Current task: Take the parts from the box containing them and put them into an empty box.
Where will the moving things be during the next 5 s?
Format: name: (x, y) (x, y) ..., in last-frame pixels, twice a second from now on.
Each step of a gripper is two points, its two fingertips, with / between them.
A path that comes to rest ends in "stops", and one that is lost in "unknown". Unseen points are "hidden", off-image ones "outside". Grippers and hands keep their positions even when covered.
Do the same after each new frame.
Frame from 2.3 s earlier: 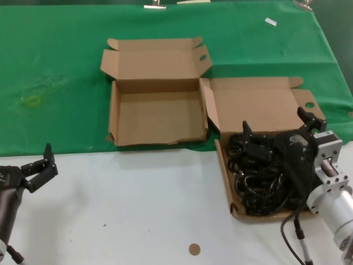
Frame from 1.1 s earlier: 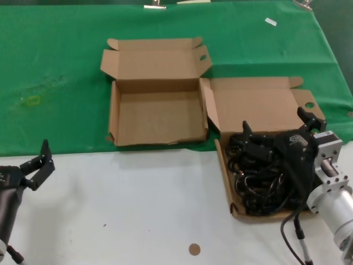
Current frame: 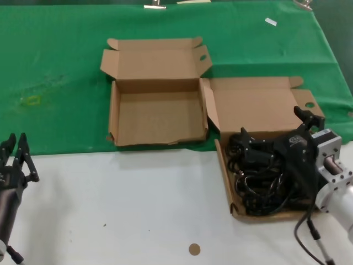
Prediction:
black bundled power cable: (272, 179) (272, 179) (272, 179) (272, 179) (272, 179) (271, 180) (273, 177) (264, 163) (231, 133) (192, 119) (166, 115)
robot's right gripper: (246, 131)/(296, 110) (253, 158)/(290, 116) (281, 191)/(295, 136) (300, 192)/(301, 139) (295, 184)/(292, 145) (287, 179)/(285, 159) (290, 170)/(289, 162) (286, 149)/(285, 145) (255, 119)/(254, 115) (208, 103)/(208, 98) (177, 101)/(177, 97)

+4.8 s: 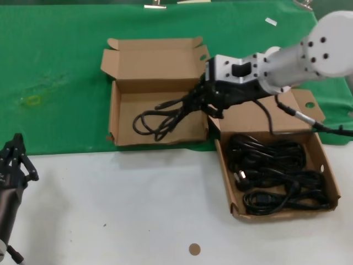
black bundled power cable: (168, 114) (163, 115) (157, 116) stops
robot's left gripper: (19, 137)/(23, 137) (19, 137)/(23, 137) (19, 137)/(23, 137) (19, 137)/(23, 137) (16, 138)/(26, 137) (5, 140)/(36, 138) outside/(45, 141) outside/(49, 144) stops
robot's right gripper: (187, 102)/(187, 98) (167, 97)/(167, 93) (163, 87)/(163, 82) (162, 89)/(163, 74) (150, 103)/(157, 72) (148, 113)/(170, 71) (164, 115)/(200, 78) (197, 117)/(242, 91) (240, 124)/(291, 109) (247, 125)/(299, 112) (247, 125)/(299, 112)

